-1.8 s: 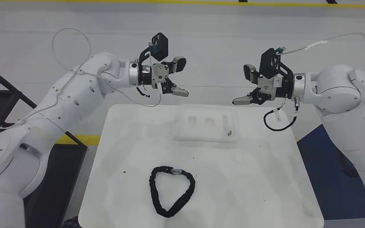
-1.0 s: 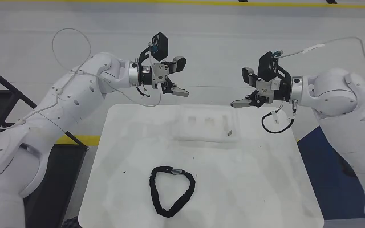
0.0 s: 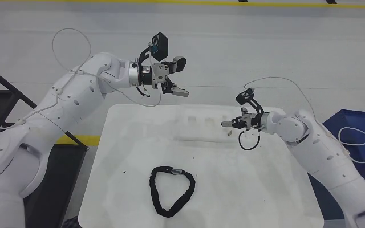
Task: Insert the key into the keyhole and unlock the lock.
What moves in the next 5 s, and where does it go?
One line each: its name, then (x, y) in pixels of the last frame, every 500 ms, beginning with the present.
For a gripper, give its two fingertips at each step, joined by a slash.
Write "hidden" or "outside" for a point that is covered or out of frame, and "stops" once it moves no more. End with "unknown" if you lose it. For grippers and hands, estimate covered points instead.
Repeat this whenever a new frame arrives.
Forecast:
small silver key: (230, 133) hidden hidden hidden hidden hidden hidden hidden (225, 120) (220, 125) (230, 120)
robot's right gripper: (221, 125)/(239, 113) (216, 131)/(236, 127) (216, 130)/(235, 129) (217, 131)/(237, 130) (217, 131)/(238, 132) (220, 131)/(235, 133) (224, 133)/(231, 134) (228, 132)/(229, 133) (227, 123)/(228, 123) (222, 124)/(222, 124) (231, 119)/(231, 119)

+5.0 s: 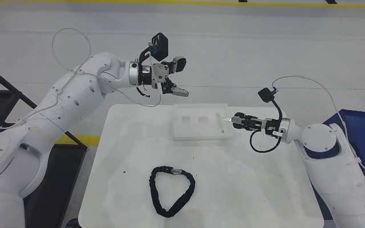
robot's left gripper: (186, 62)/(188, 96) (186, 62)/(188, 96) (182, 87)/(184, 119) (182, 117)/(181, 148) (180, 133)/(176, 164) (180, 133)/(176, 164) (180, 134)/(178, 166) (177, 151)/(171, 184) (176, 154)/(169, 185) (179, 165)/(176, 178) (184, 164)/(184, 165)

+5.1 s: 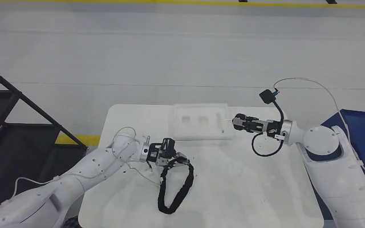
small silver key: (230, 121) (222, 144) (233, 152) (234, 155) (235, 157) (233, 155) (233, 153) (233, 152) stops
black chain lock: (175, 185) (193, 170) (208, 162) (210, 162) (214, 162) (217, 158) stops
robot's left gripper: (187, 161)/(187, 162) (203, 153)/(203, 155) (214, 152)/(213, 153) (218, 153)/(217, 154) (219, 152)/(219, 153) (226, 150)/(226, 151) (226, 148)/(226, 149) (226, 147)/(225, 148) (227, 149)/(227, 150) stops
robot's right gripper: (231, 120)/(232, 120) (223, 143)/(223, 143) (234, 152)/(234, 152) (237, 155)/(237, 155) (237, 158)/(237, 158) (235, 153)/(235, 153) (233, 152)/(233, 152) (234, 151)/(235, 151) (236, 150)/(237, 149) stops

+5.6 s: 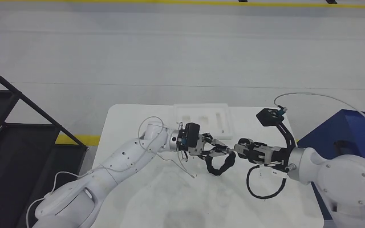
small silver key: (233, 149) (232, 150) (232, 151) (233, 154) (246, 165) (259, 177) (266, 184) stops
black chain lock: (220, 160) (221, 160) (221, 161) (220, 161) (213, 160) (207, 159) (201, 159) (198, 160) stops
robot's left gripper: (228, 150)/(228, 151) (231, 151)/(230, 152) (232, 153)/(232, 154) (231, 151)/(231, 152) (226, 146)/(225, 147) (211, 142)/(211, 143) (205, 145)/(205, 146) (202, 147)/(202, 148) stops
robot's right gripper: (234, 146)/(235, 146) (233, 149)/(233, 149) (233, 150)/(233, 149) (230, 148)/(233, 148) (227, 138)/(236, 136) (242, 145)/(251, 141) (256, 164)/(265, 164) (261, 175)/(272, 179) (260, 175)/(274, 179) (260, 177)/(273, 181) (260, 183)/(269, 187)

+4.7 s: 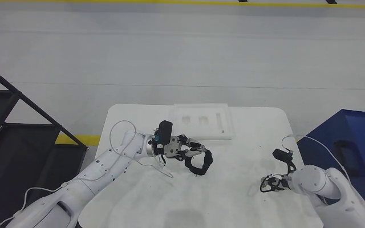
small silver key: (266, 183) (264, 183) (263, 184) (254, 170) (237, 154) (230, 132) (226, 130) (224, 129) stops
black chain lock: (198, 161) (198, 161) (198, 161) (198, 161) (185, 156) (168, 152) stops
robot's left gripper: (203, 148)/(203, 149) (203, 148)/(203, 149) (203, 148)/(203, 149) (203, 148)/(203, 149) (186, 141)/(186, 142) (170, 136)/(170, 137) stops
robot's right gripper: (260, 180)/(271, 184) (259, 184)/(268, 187) (260, 185)/(261, 185) (254, 172)/(254, 172) (240, 152)/(240, 152) (230, 132)/(231, 132) (227, 125)/(227, 125) (225, 126)/(226, 126) stops

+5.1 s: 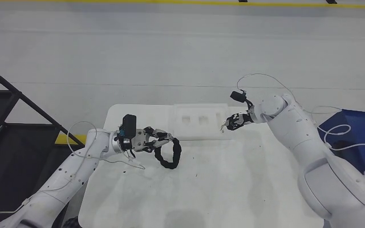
robot's right gripper: (224, 124)/(225, 124) (225, 124)/(225, 124) (226, 125)/(226, 125) (227, 124)/(227, 124) (225, 125)/(225, 125) (226, 126)/(226, 126) (224, 131)/(225, 132) (219, 129)/(231, 127) (215, 135)/(229, 121) (218, 137)/(231, 121) (223, 138)/(230, 122)

